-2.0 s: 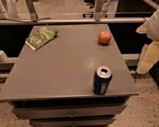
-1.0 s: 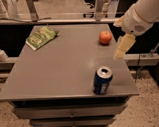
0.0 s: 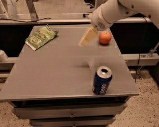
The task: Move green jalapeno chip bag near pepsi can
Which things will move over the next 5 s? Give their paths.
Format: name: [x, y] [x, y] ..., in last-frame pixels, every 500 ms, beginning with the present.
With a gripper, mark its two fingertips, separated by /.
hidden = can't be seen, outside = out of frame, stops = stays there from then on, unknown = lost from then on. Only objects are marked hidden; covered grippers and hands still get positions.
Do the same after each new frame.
robot gripper with yellow fingers: [80, 46]/[88, 16] [79, 44]/[88, 14] [76, 42]/[86, 13] [70, 39]/[82, 12] [62, 38]/[75, 14] [54, 39]/[68, 18] [46, 39]/[59, 21] [41, 40]/[52, 24] [42, 39]/[49, 27] [45, 36]/[50, 30] [49, 34]/[50, 32]

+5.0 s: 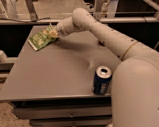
green jalapeno chip bag: [43, 38] [51, 39] [61, 43] [70, 47] [79, 52] [88, 57] [95, 61] [97, 64] [97, 65] [98, 66] [98, 66]
robot gripper with yellow fingers: [49, 34]/[50, 32] [56, 33]/[57, 31] [66, 35]/[67, 33] [76, 40]/[77, 37] [86, 45]/[87, 43] [96, 51]/[97, 48] [104, 54]/[105, 52] [106, 57]/[108, 54] [107, 60]/[108, 57] [107, 62]/[110, 55] [109, 63]/[117, 47]

